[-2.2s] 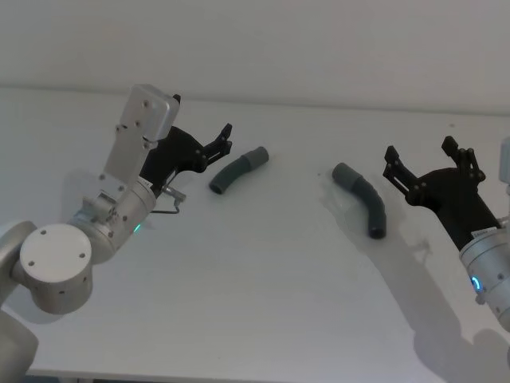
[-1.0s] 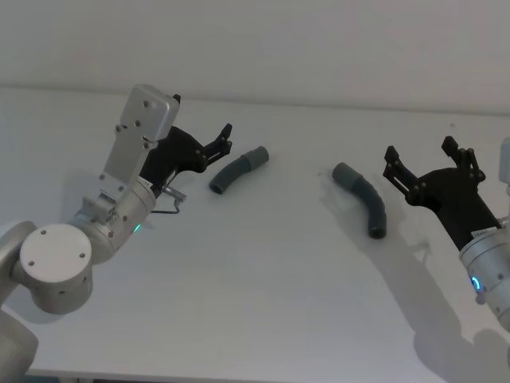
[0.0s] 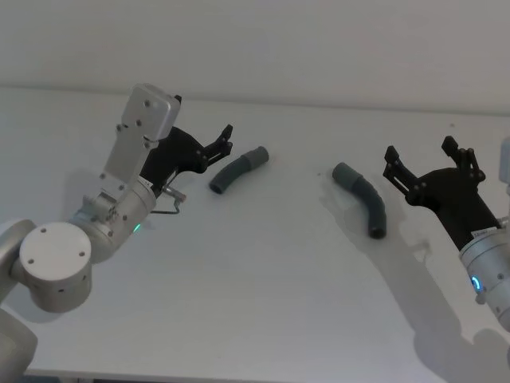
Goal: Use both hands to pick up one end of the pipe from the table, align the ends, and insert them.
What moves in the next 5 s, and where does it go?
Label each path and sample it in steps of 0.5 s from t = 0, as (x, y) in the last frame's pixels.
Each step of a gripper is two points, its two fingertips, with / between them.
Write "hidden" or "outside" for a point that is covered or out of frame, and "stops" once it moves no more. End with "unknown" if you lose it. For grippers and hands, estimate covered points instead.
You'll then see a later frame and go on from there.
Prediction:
robot's left gripper: (181, 99)/(229, 129) (201, 110)/(243, 145) (215, 116)/(251, 155) (215, 126)/(248, 162) (218, 136)/(249, 170) (222, 140)/(252, 174) (223, 141)/(252, 173) (223, 144)/(253, 175) (227, 148)/(256, 178) (234, 153)/(256, 177) (237, 157)/(253, 174)

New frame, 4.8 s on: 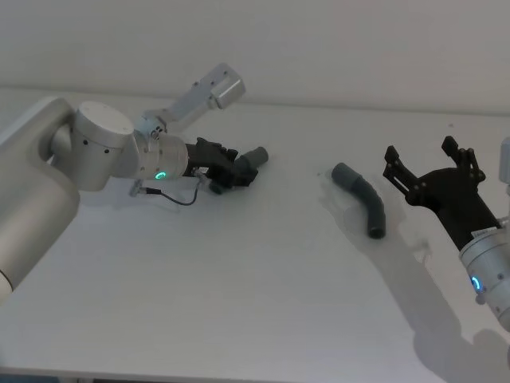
curved gray corrugated hose: (364, 196) (364, 196) (364, 196) (364, 196) (364, 196) (364, 196) (364, 196) (364, 196) (363, 196) (358, 195) (358, 186)
robot's right gripper: (389, 149)/(445, 137) (389, 149)/(445, 138) (369, 160)/(422, 142) (351, 182)/(398, 160) (351, 191)/(397, 173) (347, 196)/(392, 180) (343, 199)/(387, 184) (338, 202)/(381, 188) (337, 203)/(374, 190) (345, 200)/(363, 194) (350, 199)/(359, 196)

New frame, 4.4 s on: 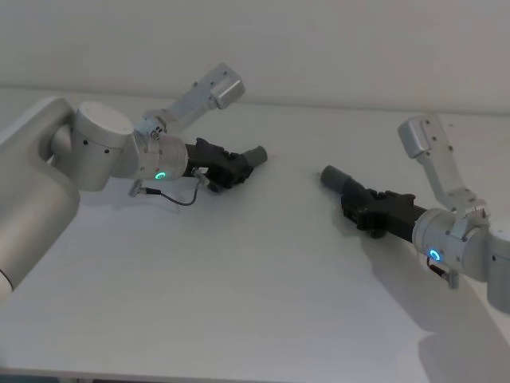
gray hose with white connector: (241, 165) (242, 160) (244, 155) (244, 149) (243, 138) (243, 136) (242, 144) (241, 150) (243, 151) (248, 149) (250, 152)
curved gray corrugated hose: (358, 197) (358, 188) (359, 179) (360, 169) (362, 157) (362, 162) (359, 183) (362, 196) (363, 201) stops
robot's left gripper: (238, 161)/(248, 171) (238, 160)/(248, 171) (240, 159)/(250, 169) (243, 139)/(252, 151) (241, 127)/(250, 140) (242, 129)/(248, 144) (244, 136)/(246, 152) (244, 143)/(244, 160) (245, 144)/(244, 161) (251, 140)/(249, 158) (254, 145)/(251, 163)
robot's right gripper: (343, 200)/(365, 193) (350, 199)/(359, 196) (350, 196)/(359, 193) (357, 165)/(366, 162) (362, 152)/(370, 148) (359, 167)/(366, 160) (358, 189)/(363, 180) (360, 203)/(364, 194) (361, 209)/(365, 199) stops

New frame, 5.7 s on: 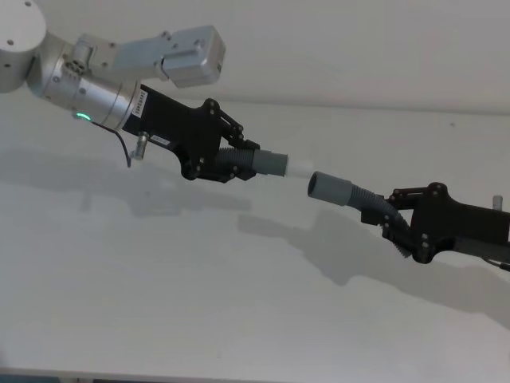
gray hose with white connector: (253, 160) (251, 162) (249, 164) (247, 164) (246, 165) (247, 167) (254, 171) (256, 175) (257, 176) stops
robot's left gripper: (257, 153)/(253, 173) (253, 156)/(249, 176) (254, 157)/(249, 178) (249, 158)/(244, 179) (244, 159)/(240, 180) (253, 156)/(248, 178) (260, 163)/(254, 185) (262, 168)/(255, 190) (263, 169)/(256, 191) (263, 170)/(256, 192) (260, 166)/(254, 188)

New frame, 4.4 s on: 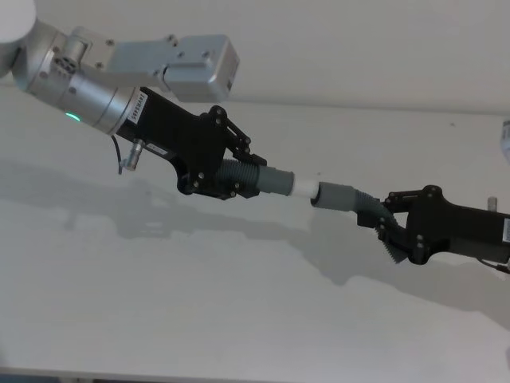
gray hose with white connector: (257, 177) (255, 178) (253, 180) (249, 184) (242, 182) (240, 180) (241, 182) stops
robot's left gripper: (263, 170)/(256, 192) (260, 166)/(254, 188) (258, 170)/(252, 191) (255, 178)/(248, 200) (247, 174)/(240, 196) (243, 166)/(237, 188) (249, 172)/(243, 194) stops

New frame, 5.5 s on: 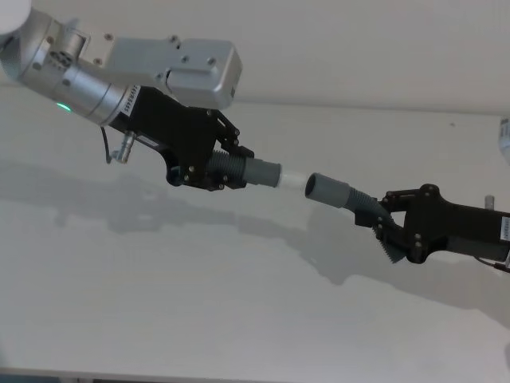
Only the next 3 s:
gray hose with white connector: (243, 169) (248, 170) (255, 172) (260, 174) (261, 173) (260, 170) (260, 169)
robot's left gripper: (249, 161)/(242, 183) (254, 162)/(247, 184) (262, 163)/(255, 185) (267, 167)/(259, 190) (268, 165)/(260, 188) (267, 162)/(260, 184) (266, 160)/(259, 183)

